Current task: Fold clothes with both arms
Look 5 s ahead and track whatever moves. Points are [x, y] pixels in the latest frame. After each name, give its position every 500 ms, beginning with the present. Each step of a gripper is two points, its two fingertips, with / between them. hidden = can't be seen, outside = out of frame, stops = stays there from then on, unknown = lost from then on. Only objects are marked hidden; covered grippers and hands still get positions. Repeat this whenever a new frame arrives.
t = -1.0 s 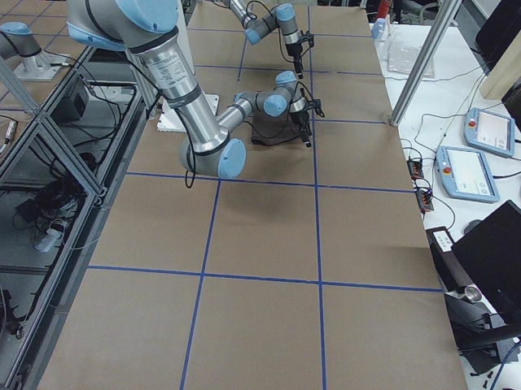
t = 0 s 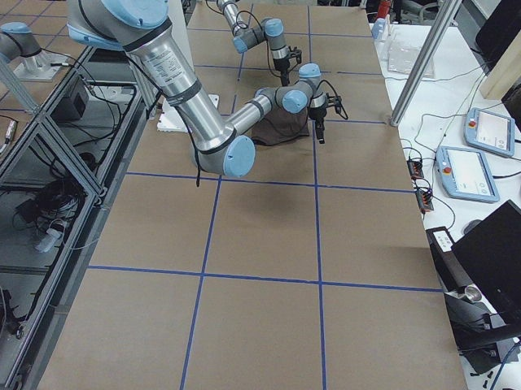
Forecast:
robot's left gripper: [288, 85]/[287, 94] [289, 91]/[289, 101] [295, 91]/[295, 101] [303, 87]/[305, 97] [312, 74]/[312, 84] [313, 68]/[312, 78] [313, 68]/[312, 78] [313, 69]/[312, 78] [309, 60]/[306, 69] [301, 26]/[299, 34] [296, 7]/[294, 14]
robot's right gripper: [322, 131]/[322, 143] [321, 131]/[321, 144] [321, 132]/[321, 144] [320, 131]/[320, 143] [310, 122]/[310, 134] [298, 121]/[298, 133] [296, 126]/[297, 137] [309, 132]/[312, 144] [321, 153]/[326, 168] [310, 207]/[314, 228] [295, 237]/[298, 263]

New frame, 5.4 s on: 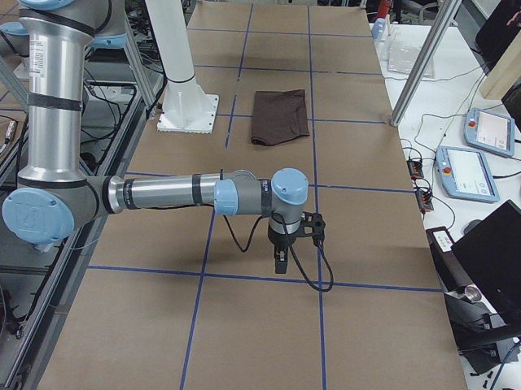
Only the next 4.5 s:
robot's left gripper: outside/[290, 5] outside stops

